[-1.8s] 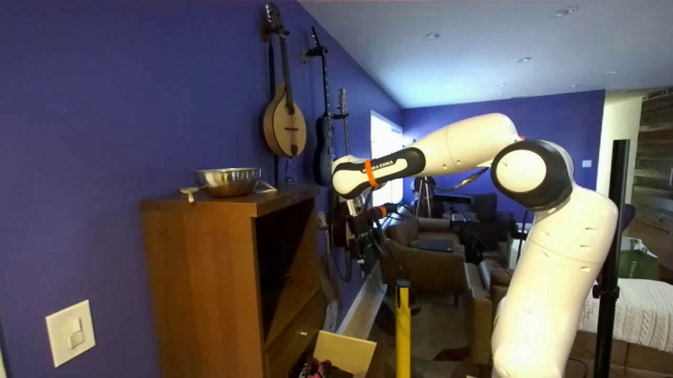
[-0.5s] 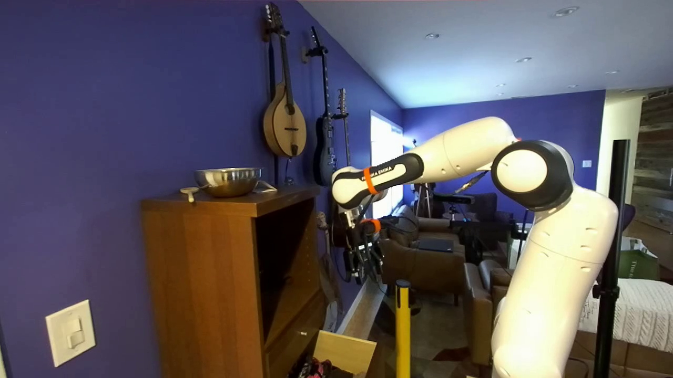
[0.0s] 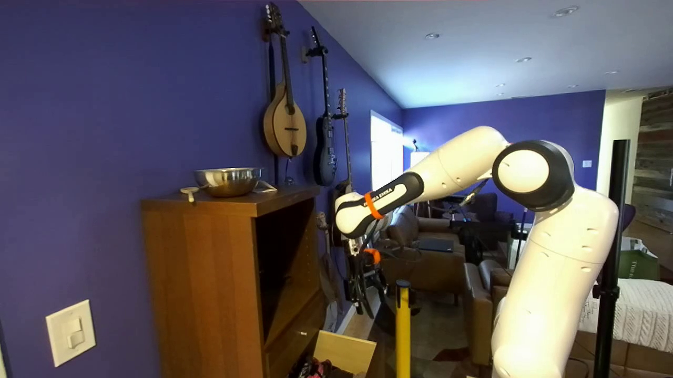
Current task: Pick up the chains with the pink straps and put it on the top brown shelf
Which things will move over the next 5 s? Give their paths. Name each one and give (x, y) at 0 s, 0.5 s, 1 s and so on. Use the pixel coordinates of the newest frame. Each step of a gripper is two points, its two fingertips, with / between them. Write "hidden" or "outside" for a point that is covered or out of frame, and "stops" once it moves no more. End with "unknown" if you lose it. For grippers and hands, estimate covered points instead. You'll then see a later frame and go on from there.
gripper: (383, 303)/(362, 313) (376, 334)/(353, 343) (366, 342)/(342, 351) (357, 342)/(335, 351) (347, 352)/(325, 362) (343, 361)/(320, 369) (332, 359)/(314, 363) (333, 360)/(318, 362) (330, 364)/(317, 365) (327, 366)/(316, 366) (325, 365)/(318, 365)

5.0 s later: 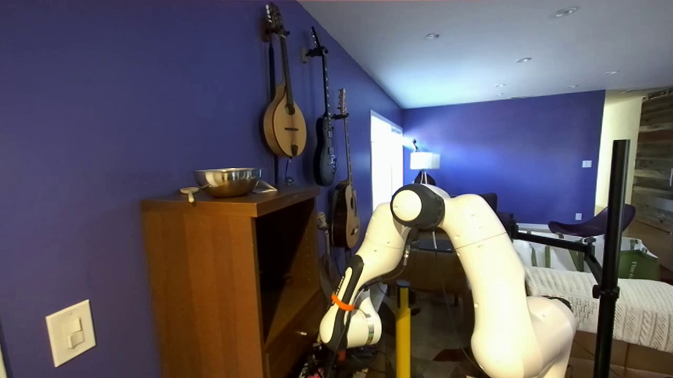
chain collar with pink straps: (313, 371) (313, 371) (313, 371) (312, 375) (313, 374) (316, 371) (320, 363) (328, 363) (329, 359) (330, 355) (327, 342)
gripper: (325, 365)/(318, 365) (323, 366)/(317, 366) (322, 368)/(315, 367) (320, 366)/(319, 366) (323, 366)/(322, 366) (322, 353)/(321, 354) (325, 340)/(323, 341) (333, 342)/(332, 342) (331, 334)/(330, 335) (337, 330)/(336, 330) (331, 314)/(330, 314)

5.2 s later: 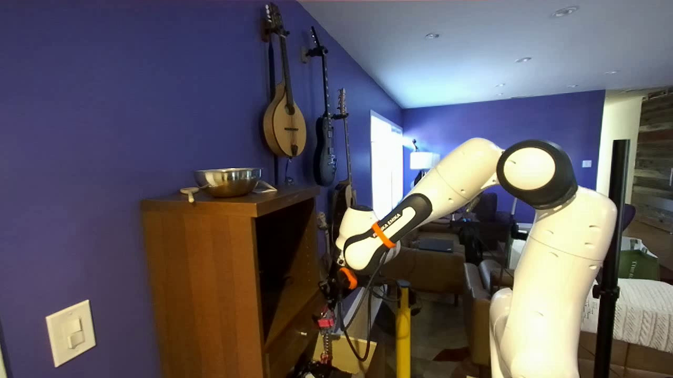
chain collar with pink straps: (326, 338) (324, 327) (323, 317) (320, 308) (313, 292) (304, 279) (303, 277) (299, 269) (293, 269) (286, 271) (281, 275)
gripper: (331, 307)/(330, 307) (331, 293)/(330, 293) (330, 282)/(328, 282) (328, 270)/(326, 270) (319, 252)/(318, 252) (310, 241)/(309, 241) (309, 241)/(308, 241) (307, 233)/(306, 233) (301, 222)/(300, 221) (293, 234)/(292, 233) (284, 237)/(283, 236)

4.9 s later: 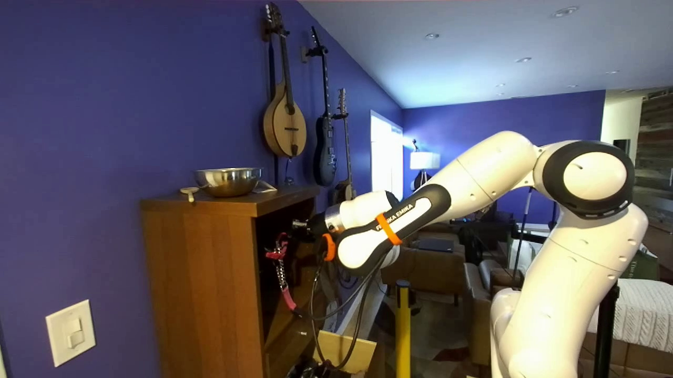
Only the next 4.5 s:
chain collar with pink straps: (282, 274) (277, 279) (273, 283) (278, 288) (279, 293) (278, 299) (280, 305) (282, 311) stops
gripper: (286, 238)/(285, 237) (281, 236)/(280, 236) (278, 245)/(277, 244) (282, 262)/(281, 262) (283, 275)/(282, 275) (281, 283)/(279, 284) (287, 281)/(274, 282) (305, 271)/(284, 274) (323, 266)/(302, 269) (347, 256)/(327, 262)

